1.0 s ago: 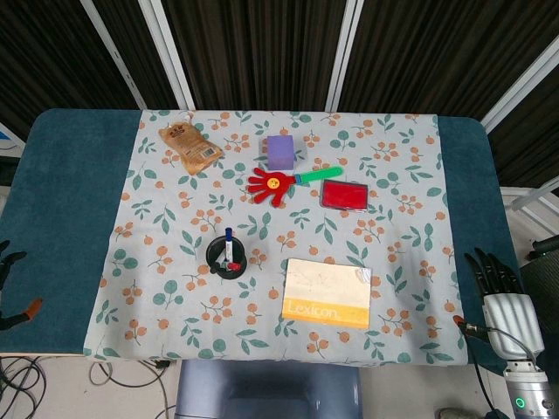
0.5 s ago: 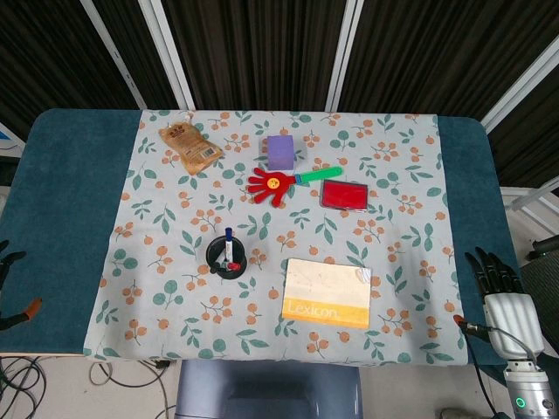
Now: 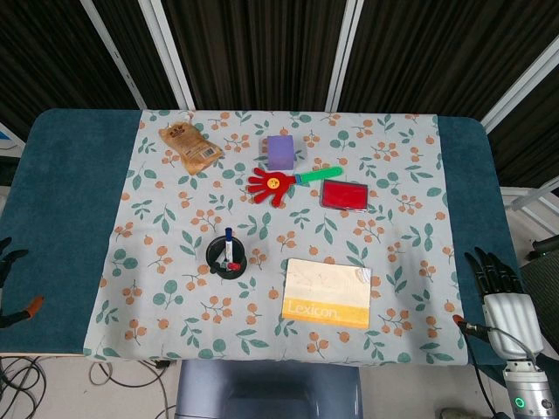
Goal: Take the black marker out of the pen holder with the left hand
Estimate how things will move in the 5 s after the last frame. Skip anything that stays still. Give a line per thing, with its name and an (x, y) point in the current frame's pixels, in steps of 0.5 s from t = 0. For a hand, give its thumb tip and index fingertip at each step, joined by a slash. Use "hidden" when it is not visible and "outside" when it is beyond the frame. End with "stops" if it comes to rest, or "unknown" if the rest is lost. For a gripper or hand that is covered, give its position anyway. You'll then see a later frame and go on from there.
black marker: (219, 260) (219, 260) (219, 260) (219, 260) (219, 260) (219, 260) (219, 260) (219, 260) (219, 260) (220, 259) (202, 251)
left robot hand: (42, 298)/(28, 251) (60, 288)/(50, 243) (115, 270)/(120, 224) (161, 275)/(171, 237) (190, 279)/(201, 248) (201, 277)/(210, 247) (208, 273)/(218, 249) (215, 272)/(220, 253) (214, 272)/(215, 264) (213, 271)/(214, 263) (193, 263)/(194, 253)

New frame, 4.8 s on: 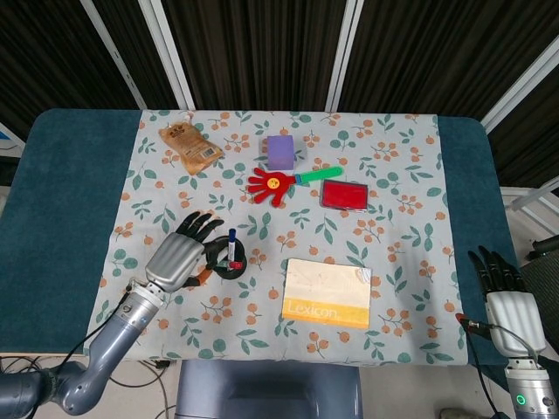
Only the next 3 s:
black marker: (218, 258) (177, 242) (134, 235) (163, 222) (183, 249) (184, 277) (184, 277)
left robot hand: (211, 270)/(211, 261) (166, 255)/(168, 244) (121, 246)/(121, 237) (153, 231)/(153, 223) (178, 253)/(186, 224) (141, 262)/(150, 222) (71, 285)/(69, 244)

